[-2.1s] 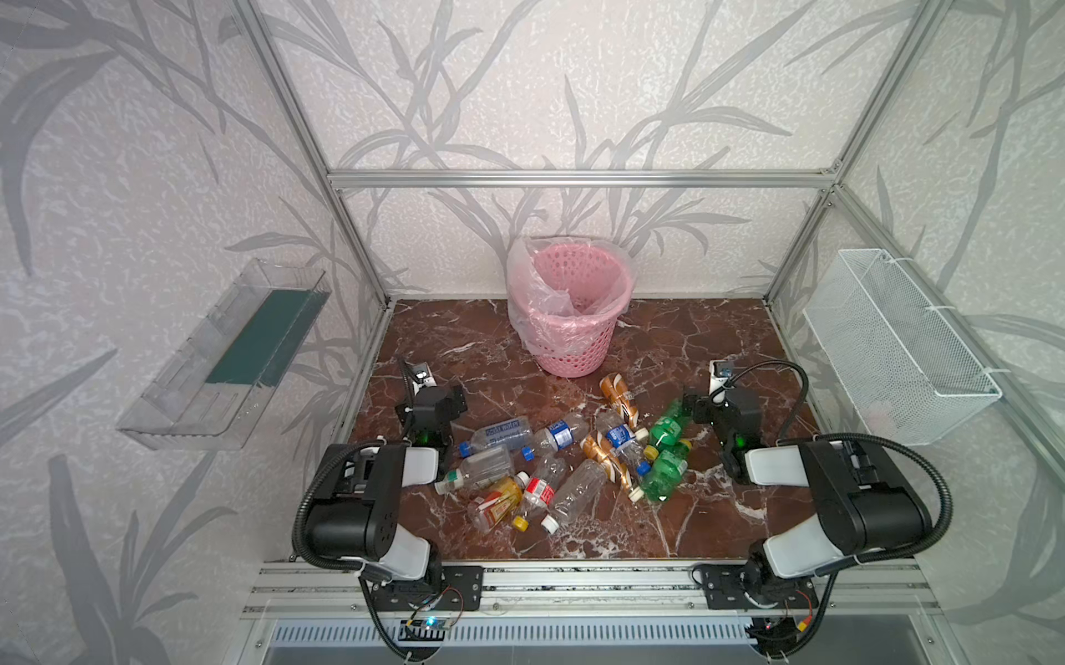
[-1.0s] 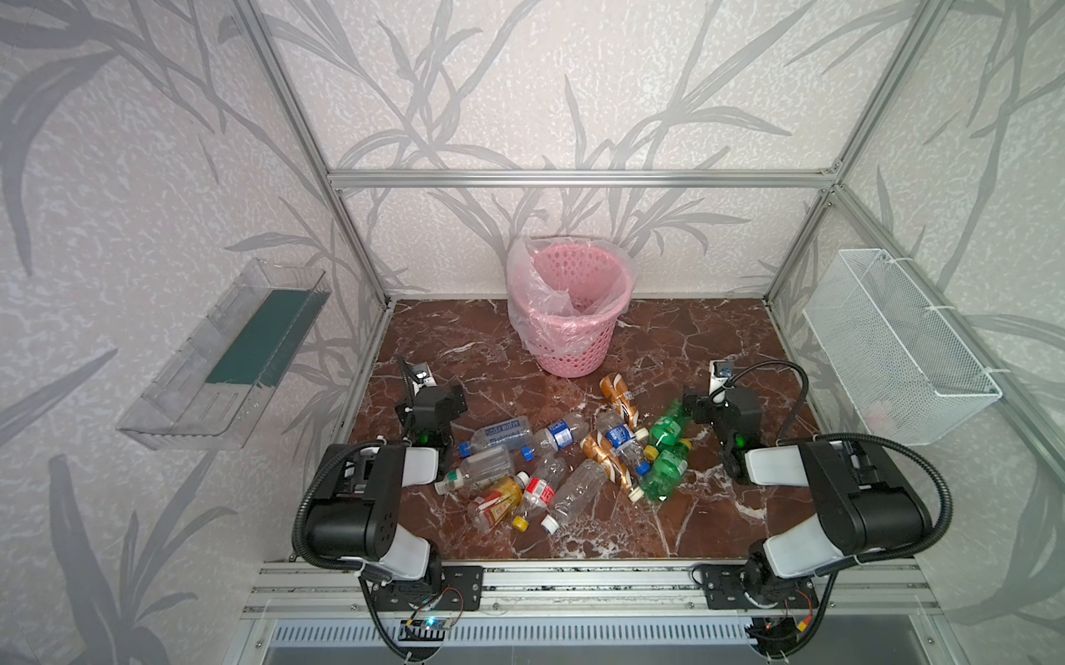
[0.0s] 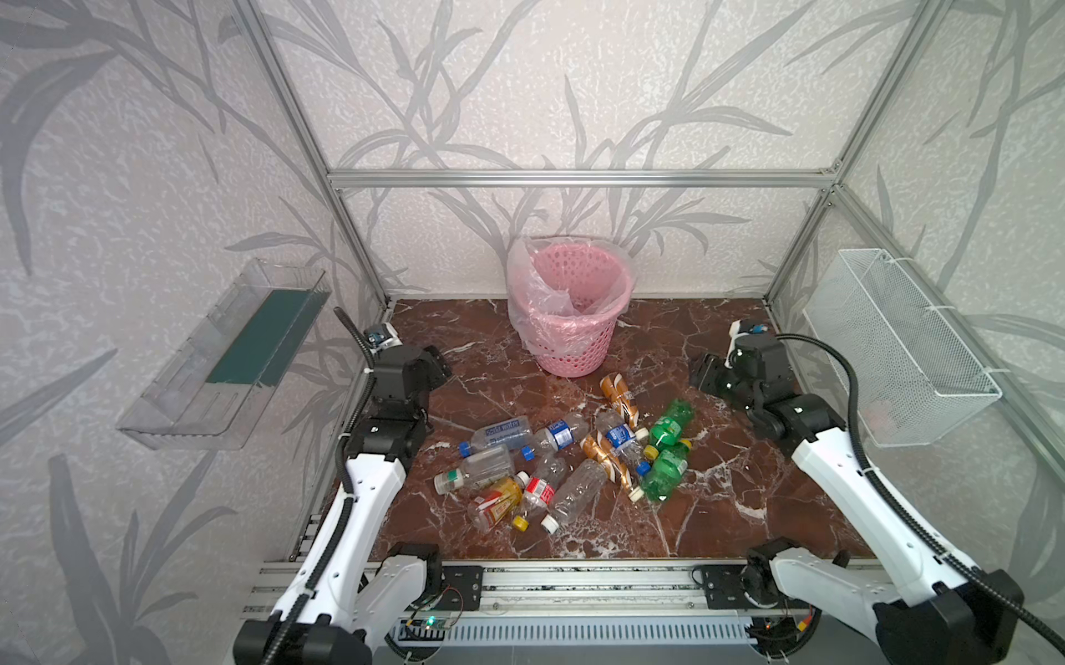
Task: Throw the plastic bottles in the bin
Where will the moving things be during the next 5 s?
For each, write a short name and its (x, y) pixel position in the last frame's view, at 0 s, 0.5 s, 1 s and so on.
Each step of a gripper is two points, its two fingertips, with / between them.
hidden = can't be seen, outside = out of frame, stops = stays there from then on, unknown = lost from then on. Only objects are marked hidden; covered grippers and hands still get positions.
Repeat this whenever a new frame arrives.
green soda bottle: (667, 427) (667, 427) (666, 434) (668, 435) (671, 432) (674, 426) (681, 397) (634, 332) (587, 266) hidden hidden
robot's left gripper: (401, 364)/(432, 347) (440, 416)/(470, 400) (444, 422)/(473, 405) (446, 423)/(475, 406) (446, 424)/(475, 407) (446, 424)/(475, 407) (448, 424)/(477, 407) (449, 424)/(478, 407) (449, 403)/(478, 385) (442, 410)/(473, 392) (443, 421)/(474, 403)
robot's right gripper: (693, 359)/(719, 369) (672, 409)/(702, 422) (661, 420)/(690, 433) (658, 424)/(686, 436) (662, 419)/(689, 432) (666, 416)/(689, 426) (668, 392)/(691, 399) (659, 410)/(680, 413) (591, 212)/(627, 223) (643, 320)/(684, 326) (650, 409)/(689, 418)

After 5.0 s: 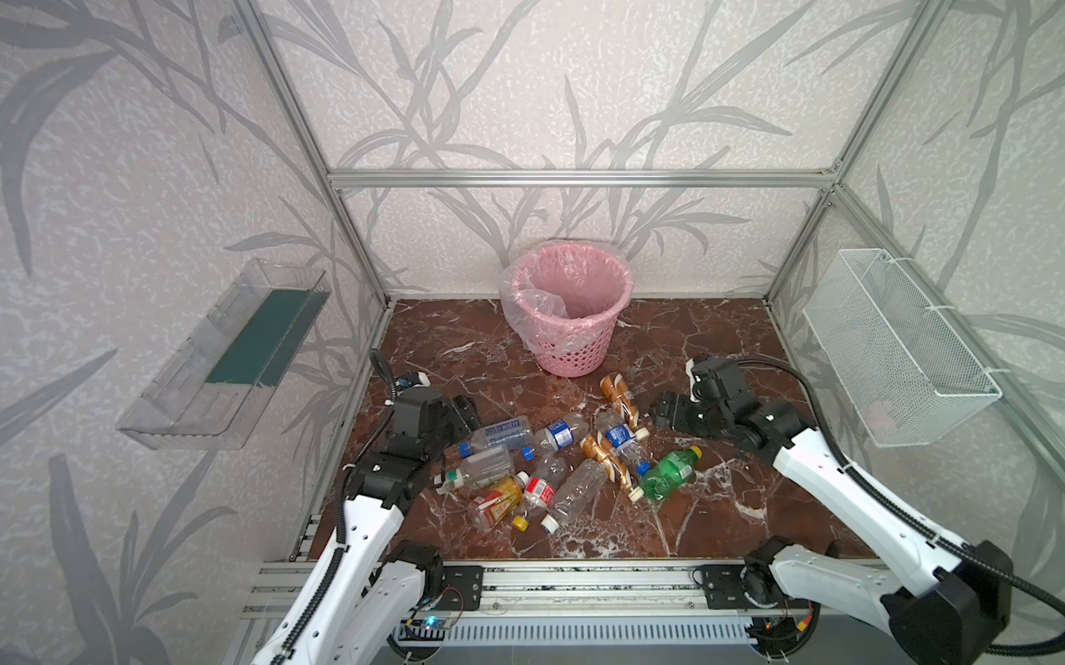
green soda bottle: (671, 474) (671, 474) (669, 475) (669, 477) (668, 478) (674, 480) (681, 480) (675, 469) (645, 424) (586, 333) hidden
robot's right gripper: (650, 409)/(689, 418) (664, 437)/(699, 457) (666, 457)/(698, 483) (659, 457)/(689, 486) (658, 464)/(687, 491) (666, 469)/(688, 488) (670, 476)/(692, 487) (661, 477)/(681, 482) (653, 437)/(672, 439) (585, 269)/(617, 276) (646, 350)/(679, 353)

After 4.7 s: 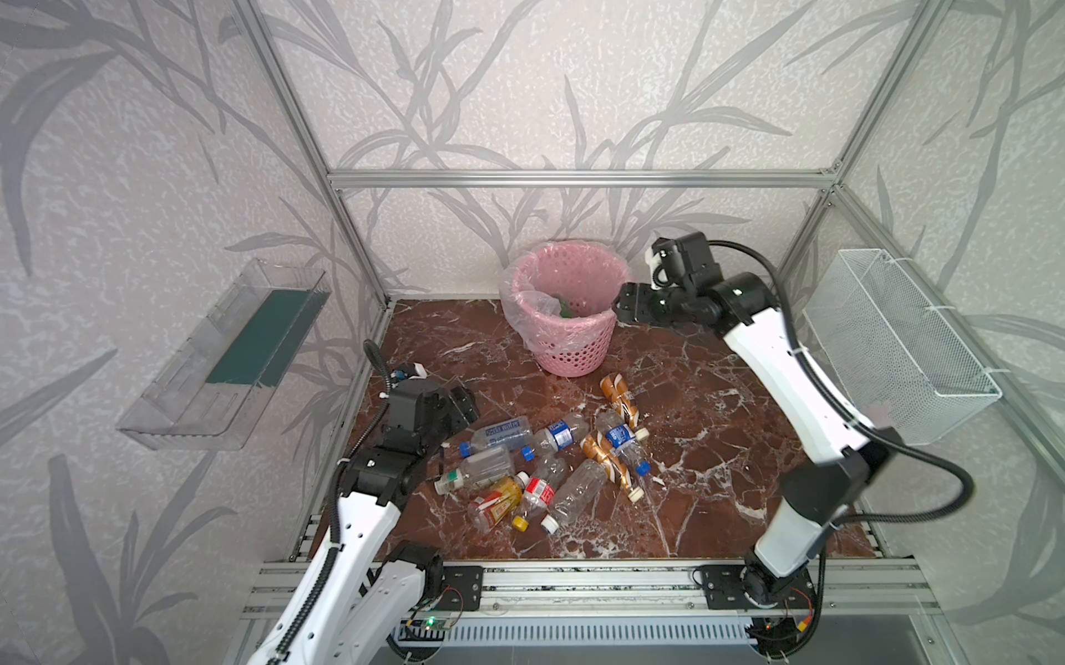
robot's left gripper: (441, 412)/(472, 394) (444, 435)/(475, 417) (449, 459)/(475, 436) (454, 479)/(464, 441) (473, 454)/(479, 416) (504, 437)/(509, 398) (509, 440)/(512, 402) (512, 442)/(514, 408) (499, 439)/(505, 412) (490, 432)/(506, 408) (490, 428)/(505, 413)
robot's right gripper: (612, 305)/(648, 310) (641, 407)/(672, 411) (638, 427)/(668, 431) (638, 430)/(667, 435) (638, 431)/(667, 436) stops

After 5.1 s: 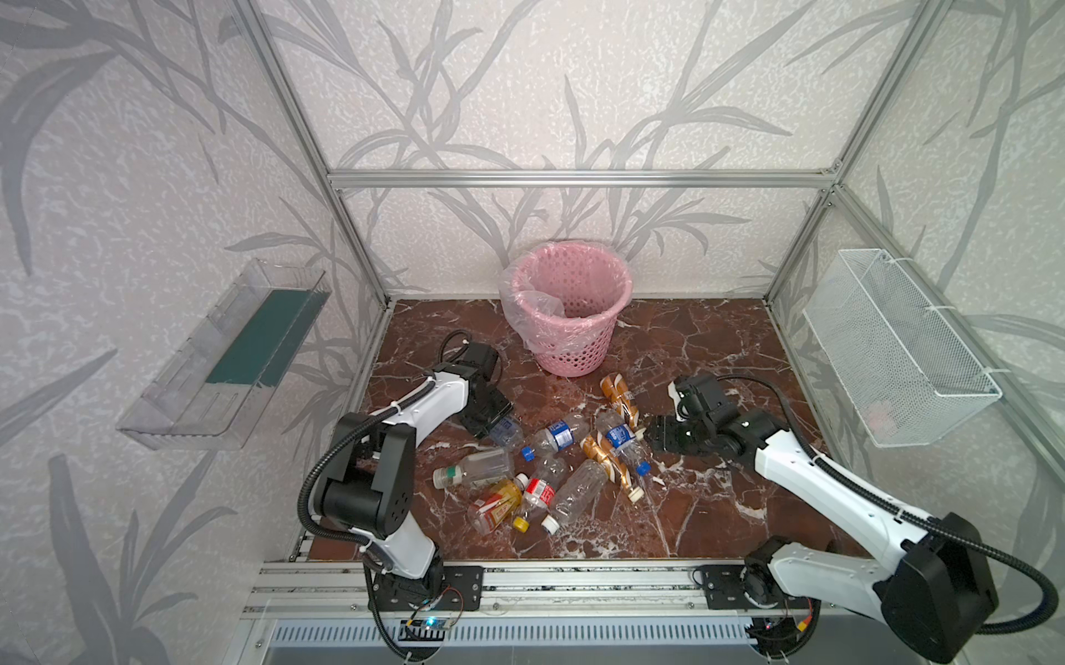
clear bottle with blue cap: (493, 422) (491, 420) (491, 415) (486, 420) (494, 429) (549, 270) (572, 309) hidden hidden hidden hidden
robot's left gripper: (490, 429)/(505, 413) (483, 428)/(503, 414) (486, 420)/(503, 411) (482, 422)/(498, 414) (480, 463)/(496, 456) (533, 261)/(562, 249) (469, 369)/(508, 356) (457, 428)/(493, 411) (458, 437)/(493, 420) stops
robot's right gripper: (644, 436)/(673, 440) (645, 438)/(673, 442) (646, 438)/(673, 442) (647, 441)/(674, 444) (645, 444)/(672, 447) (657, 441)/(685, 445) (660, 445)/(688, 449) (653, 448)/(681, 452) (627, 462)/(652, 461) (620, 466)/(647, 474) (600, 482)/(629, 500)

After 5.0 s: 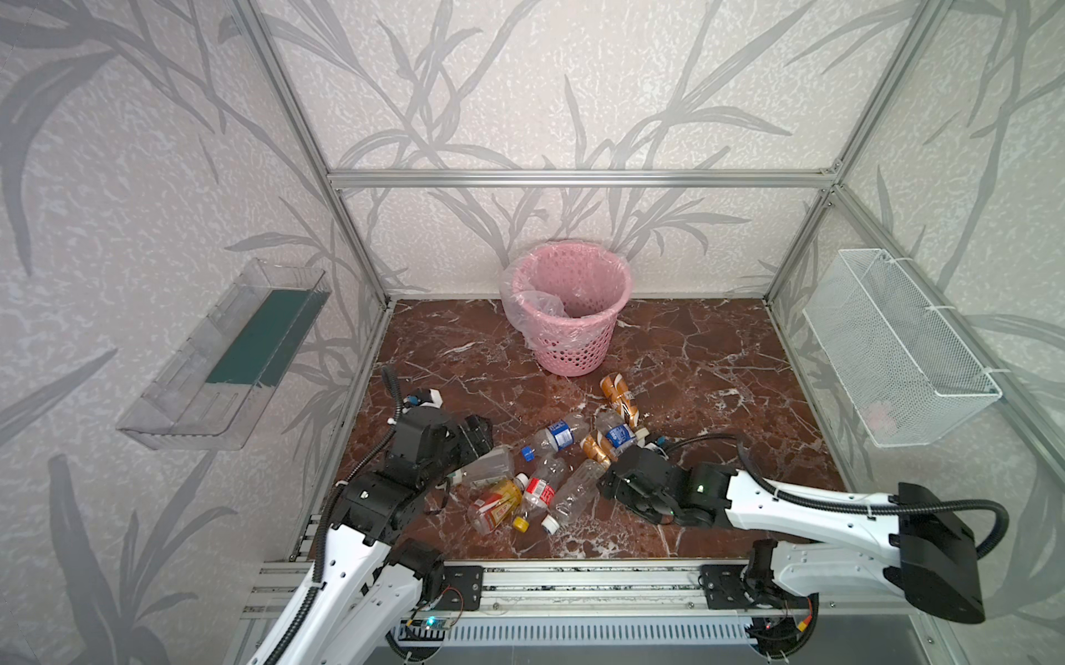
clear bottle with white cap: (576, 494) (576, 494) (576, 494) (579, 500) (582, 506) (586, 512) (592, 511) (606, 501) (623, 442) (589, 276) hidden
robot's right gripper: (599, 482)/(628, 500) (580, 479)/(610, 499) (568, 484)/(597, 501) (566, 487)/(590, 501) (569, 492)/(590, 503) (576, 503)/(601, 506) (579, 506)/(603, 505) (596, 495)/(617, 492) (620, 457)/(638, 456) (600, 249)/(633, 255) (634, 387)/(663, 390)

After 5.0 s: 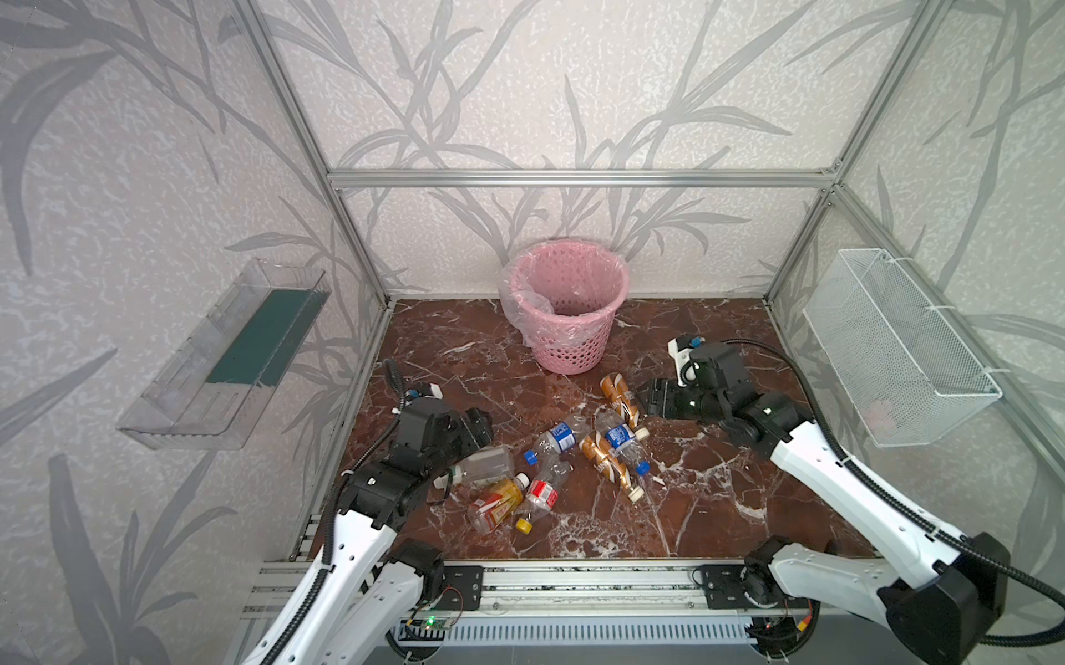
robot's left gripper: (456, 437)/(489, 417) (455, 444)/(487, 423) (446, 460)/(474, 432) (456, 467)/(477, 431) (475, 476)/(481, 436) (482, 484)/(483, 444) (482, 482)/(482, 445) (480, 479)/(480, 448) (482, 473)/(482, 448) (478, 479)/(484, 446) (475, 479)/(481, 455)
robot's right gripper: (635, 392)/(664, 395) (634, 423)/(661, 426) stops

